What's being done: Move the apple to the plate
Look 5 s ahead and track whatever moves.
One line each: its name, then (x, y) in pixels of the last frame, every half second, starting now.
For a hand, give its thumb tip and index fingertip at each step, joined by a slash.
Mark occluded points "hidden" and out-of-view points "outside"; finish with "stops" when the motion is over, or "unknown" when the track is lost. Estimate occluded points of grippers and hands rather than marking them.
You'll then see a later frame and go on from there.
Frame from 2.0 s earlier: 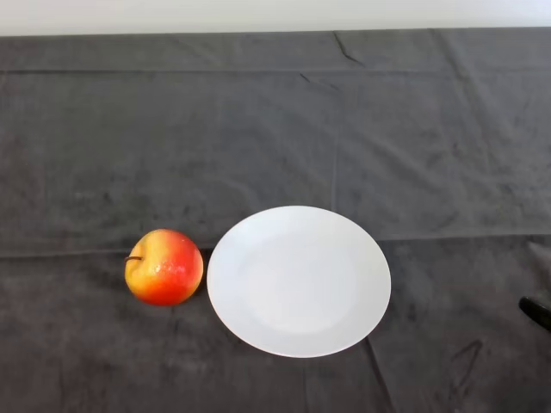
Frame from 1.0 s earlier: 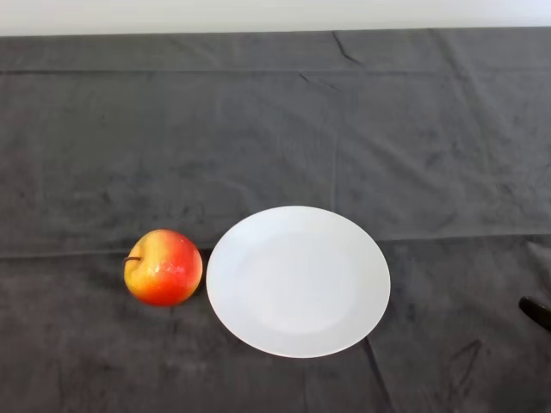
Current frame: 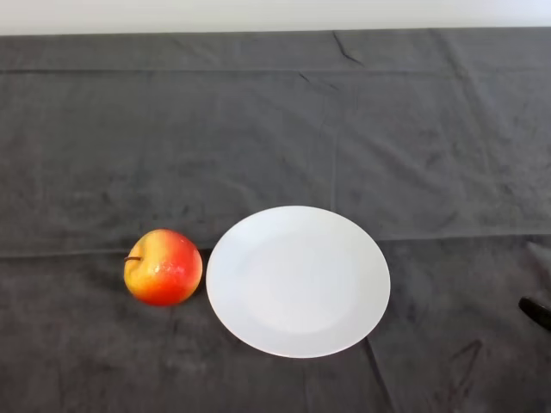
red and yellow apple: (164, 268) (164, 268) (164, 268) (164, 268) (164, 268) (164, 268) (164, 268) (164, 268) (162, 268) (161, 268) (170, 231)
left robot hand: outside outside outside (9, 182)/(0, 34) (97, 207)/(0, 30) (176, 249)/(80, 52) (207, 295)/(145, 105) (201, 327)/(154, 151) (191, 308)/(190, 217) (194, 310)/(194, 227) (203, 278)/(207, 185)

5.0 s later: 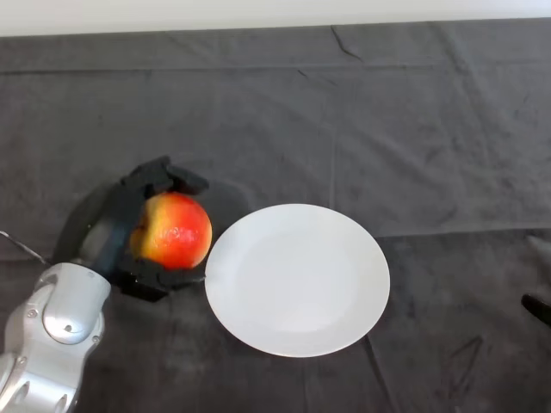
red and yellow apple: (170, 231) (197, 225) (250, 246) (277, 278) (269, 301) (269, 311) (288, 279) (282, 258) (305, 225) (325, 234) (331, 241)
left robot hand: (203, 278)/(207, 185) (232, 269)/(236, 176) (278, 295)/(294, 200) (299, 332)/(328, 237) (286, 355)/(323, 265) (281, 379)/(313, 253) (265, 400)/(294, 222) (234, 349)/(239, 173) (173, 274)/(123, 94) (72, 207)/(0, 47) outside

